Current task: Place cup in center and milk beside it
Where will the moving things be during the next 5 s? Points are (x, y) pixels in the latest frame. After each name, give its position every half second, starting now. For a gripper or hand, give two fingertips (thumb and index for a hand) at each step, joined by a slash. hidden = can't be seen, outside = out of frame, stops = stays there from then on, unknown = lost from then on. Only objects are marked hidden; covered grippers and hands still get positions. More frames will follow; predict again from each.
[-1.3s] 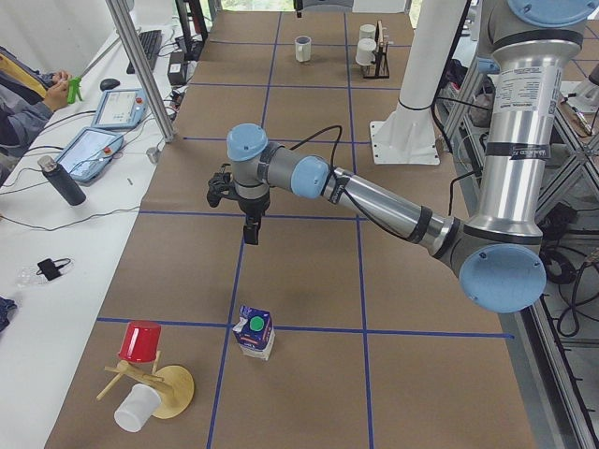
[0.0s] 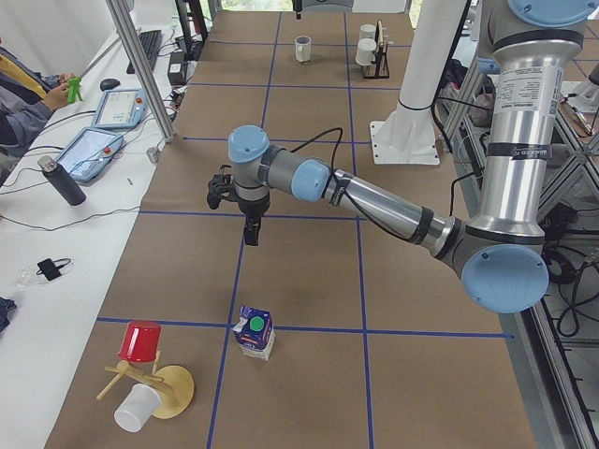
white cup: (303, 49) (303, 49) (303, 49) (303, 49) (303, 49) (303, 49) (303, 49) (303, 49) (299, 49) (286, 64) (265, 92)
robot's right gripper: (297, 19)/(293, 11) (297, 20)/(294, 13) (295, 22)/(292, 15) (296, 26)/(292, 19) (297, 29)/(293, 20) (295, 35)/(291, 27) (297, 40)/(294, 34) (299, 44)/(297, 38) (297, 43)/(297, 42) (280, 52)/(279, 51) (256, 81)/(255, 80)

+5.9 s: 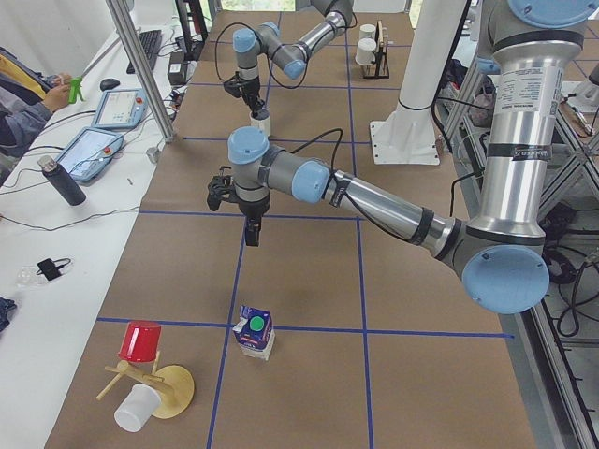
robot's left gripper: (254, 245)/(259, 218) (254, 244)/(259, 216) (254, 243)/(259, 216) (248, 259)/(255, 231) (237, 299)/(247, 268) (236, 327)/(247, 293) (237, 334)/(247, 300) (237, 335)/(246, 301) (236, 341)/(244, 307) (237, 335)/(245, 301) (238, 335)/(247, 301)
robot's right gripper: (250, 114)/(250, 114) (251, 120)/(251, 119) (252, 122)/(247, 118) (248, 104)/(238, 94) (264, 68)/(256, 59) (267, 64)/(259, 54) stops

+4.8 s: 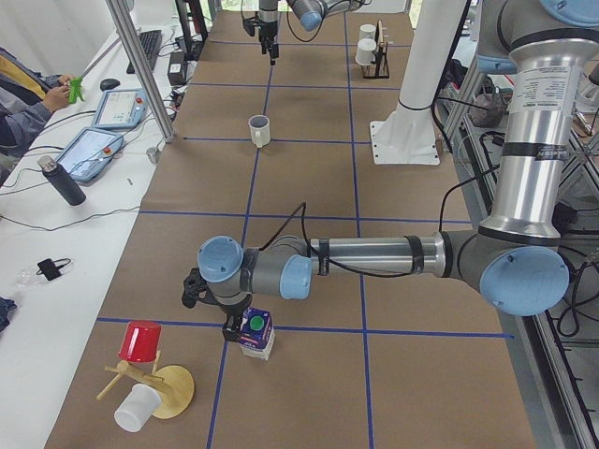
blue and white milk carton: (255, 333) (255, 333) (255, 333) (253, 304) (249, 242) (246, 180) (242, 139) (237, 136) stops
hand on the right: (64, 86)/(72, 89) (67, 87)/(76, 90) (70, 88)/(79, 91) (76, 87)/(87, 90) (87, 84)/(100, 87) (99, 80)/(113, 84) (106, 77)/(120, 82) stops
hand on the left: (64, 81)/(74, 77) (64, 82)/(75, 77) (65, 82)/(75, 77) (64, 83)/(74, 78) (61, 83)/(70, 78) (58, 84)/(66, 78) (56, 85)/(64, 79) (57, 86)/(64, 80) (57, 86)/(64, 80) (54, 80)/(58, 71) (49, 67)/(47, 53)
robot's left gripper: (237, 333)/(245, 300) (242, 339)/(250, 305) (247, 339)/(255, 306) (248, 330)/(253, 308) (225, 269)/(230, 250) (230, 166)/(233, 153) (239, 126)/(240, 116) (230, 127)/(232, 117) (234, 128)/(236, 119) (233, 128)/(235, 115) (227, 117)/(230, 100)
robot's right gripper: (269, 63)/(261, 53) (270, 64)/(262, 54) (270, 64)/(262, 54) (270, 64)/(262, 54) (272, 54)/(266, 43) (284, 33)/(280, 23) (295, 17)/(291, 9) stops

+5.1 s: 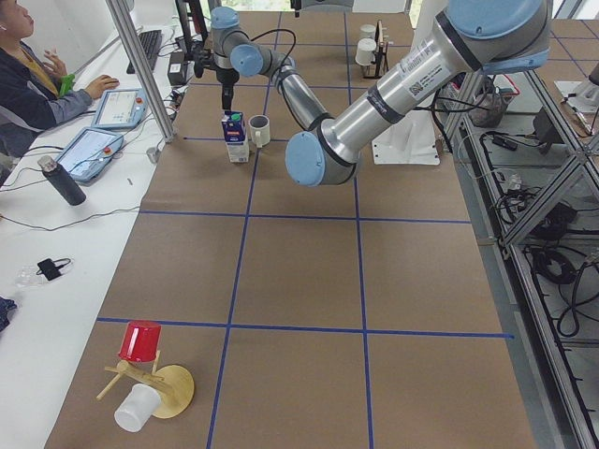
hand on the right: (105, 77)/(120, 81) (105, 77)/(120, 81) (105, 77)/(120, 81) (105, 77)/(120, 81) (103, 76)/(118, 80) (71, 58)/(76, 55) (40, 45)/(39, 38) (16, 41)/(16, 34) (14, 41)/(15, 34) stops
hand on the left: (49, 65)/(46, 51) (107, 40)/(114, 31) (128, 37)/(139, 31) (141, 37)/(152, 33) (134, 34)/(144, 27) (90, 57)/(98, 52) (57, 74)/(65, 71) (46, 79)/(55, 75) (31, 70)/(38, 64) (17, 61)/(21, 53) (4, 52)/(6, 43)
robot's left gripper: (228, 116)/(231, 99) (238, 154)/(244, 135) (236, 230)/(249, 206) (252, 278)/(264, 250) (257, 283)/(267, 253) (258, 284)/(267, 254) (262, 290)/(270, 260) stops

